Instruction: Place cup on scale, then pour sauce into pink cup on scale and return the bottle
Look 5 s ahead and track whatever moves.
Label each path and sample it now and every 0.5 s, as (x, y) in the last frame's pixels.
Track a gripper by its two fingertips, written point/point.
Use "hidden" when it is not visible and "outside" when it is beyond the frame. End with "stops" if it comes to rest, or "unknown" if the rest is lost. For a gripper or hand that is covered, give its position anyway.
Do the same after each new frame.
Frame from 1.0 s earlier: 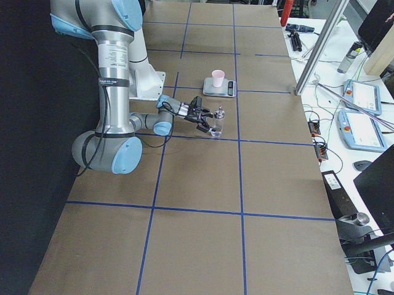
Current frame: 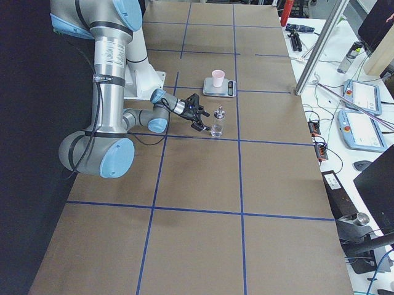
robot's right gripper: (209, 116)/(209, 129) (206, 112)/(206, 125) (207, 106)/(207, 120) (217, 116)/(219, 130) (231, 138)/(234, 154) (236, 166)/(242, 183) (209, 189)/(210, 208) (204, 193)/(203, 213) (205, 192)/(204, 212) stops

